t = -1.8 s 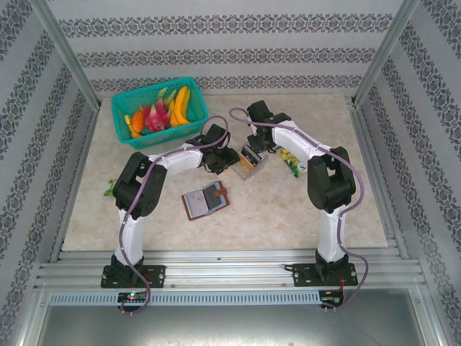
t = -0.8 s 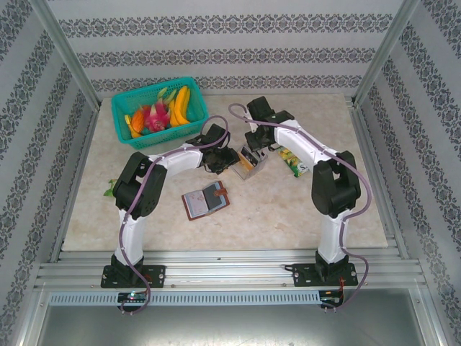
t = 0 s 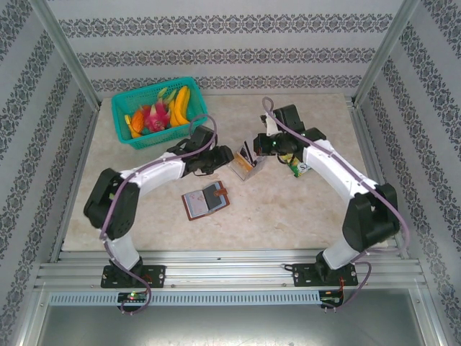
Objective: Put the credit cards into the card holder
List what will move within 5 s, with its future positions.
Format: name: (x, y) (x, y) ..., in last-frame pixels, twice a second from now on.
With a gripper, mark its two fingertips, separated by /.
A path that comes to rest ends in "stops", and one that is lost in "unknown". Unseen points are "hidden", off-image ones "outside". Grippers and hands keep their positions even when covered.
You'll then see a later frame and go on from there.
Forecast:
white credit card with black stripe: (251, 151) (220, 187) (217, 192) (218, 195) (220, 193) (222, 193) (223, 192) (224, 189) (224, 188) (223, 189) (220, 191)
robot's left gripper: (219, 164)/(231, 158) (186, 196)/(196, 190) (186, 202)/(193, 198) (190, 204)/(196, 200) stops
robot's right gripper: (255, 147)/(255, 147) (224, 184)/(224, 184) (215, 192)/(215, 192) (225, 188)/(225, 188) (226, 186)/(226, 186) (225, 191)/(225, 191) (225, 189)/(225, 189) (226, 188)/(226, 188) (228, 184)/(228, 184) (226, 185)/(226, 185) (224, 189)/(224, 189)

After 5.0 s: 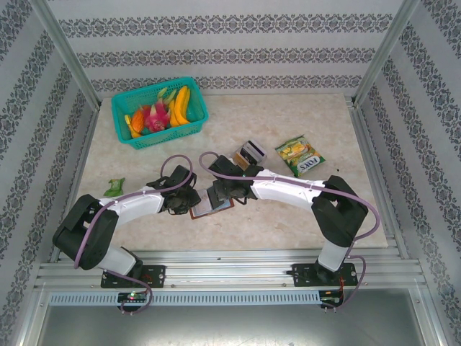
white credit card with black stripe: (220, 191) (216, 191) (209, 199) (212, 196) stops
robot's left gripper: (192, 204)/(197, 201) (190, 203)/(195, 200) (177, 199)/(184, 193) (193, 199)/(197, 196) (195, 201)/(198, 200) (194, 202)/(197, 200) (194, 202)/(196, 200) (193, 202)/(196, 200) (193, 202)/(195, 200) (190, 202)/(194, 200) (183, 205)/(191, 200)
robot's right gripper: (224, 189)/(224, 189) (217, 189)/(217, 189) (209, 195)/(209, 195) (213, 193)/(213, 193) (220, 187)/(220, 187) (217, 192)/(217, 192) (218, 194)/(218, 194) (218, 193)/(218, 193) (217, 193)/(217, 193) stops

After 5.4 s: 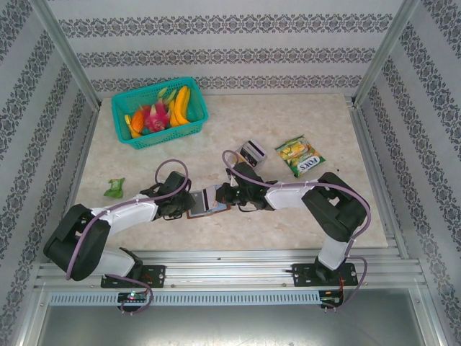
robot's right gripper: (216, 198)/(216, 198) (215, 198)/(215, 198) (218, 200)/(218, 200) (215, 200)/(215, 200) (207, 200)/(207, 200) (206, 198)/(210, 199) (205, 197)/(210, 197) (201, 196)/(207, 196) (204, 196)/(212, 196) stops

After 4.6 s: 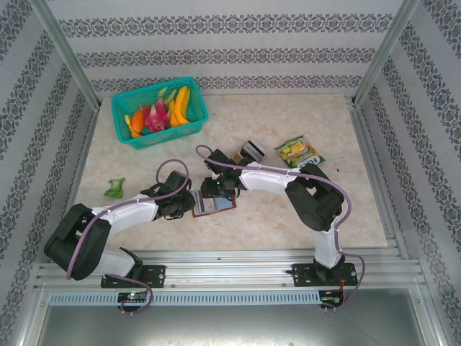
robot's right gripper: (206, 194)/(214, 194) (202, 195)/(210, 194) (201, 195)/(210, 195) (204, 196)/(213, 195) (204, 196)/(214, 194) (202, 197)/(211, 196) (200, 197)/(209, 196) (210, 184)/(223, 180) (218, 189)/(232, 185) stops

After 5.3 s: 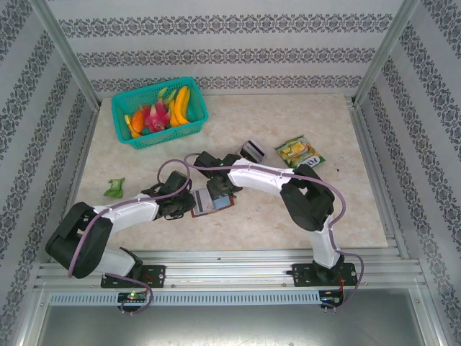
robot's left gripper: (189, 205)/(192, 203) (189, 205)/(192, 203) (186, 204)/(193, 200) (186, 202)/(195, 195) (181, 202)/(193, 195) (181, 203)/(192, 197) (186, 200)/(193, 196) (198, 191)/(204, 187) (213, 189)/(218, 185) (219, 191)/(224, 188) (219, 191)/(224, 187)
robot's right gripper: (218, 193)/(233, 187) (226, 194)/(237, 190) (238, 191)/(238, 191) (234, 194)/(234, 194) (233, 195)/(233, 195) (233, 195)/(233, 195) (232, 194)/(232, 194) (235, 195)/(235, 195) (232, 195)/(232, 195) (230, 192)/(230, 192) (228, 192)/(229, 192)

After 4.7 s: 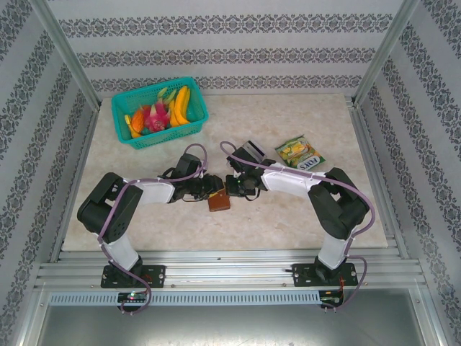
brown leather card holder: (218, 197) (217, 197) (211, 197) (205, 197) stops
robot's left gripper: (219, 191)/(224, 188) (217, 190)/(222, 187) (210, 186)/(215, 182) (198, 189)/(202, 186) (201, 191)/(204, 190) stops
robot's right gripper: (229, 192)/(230, 192) (226, 192)/(228, 193) (219, 194)/(221, 194) (220, 194)/(221, 195) (217, 193)/(220, 193) (207, 192)/(212, 193) (216, 184)/(220, 185) (212, 191)/(214, 191) (211, 193)/(212, 193) (211, 194)/(213, 194) (208, 192)/(210, 192)

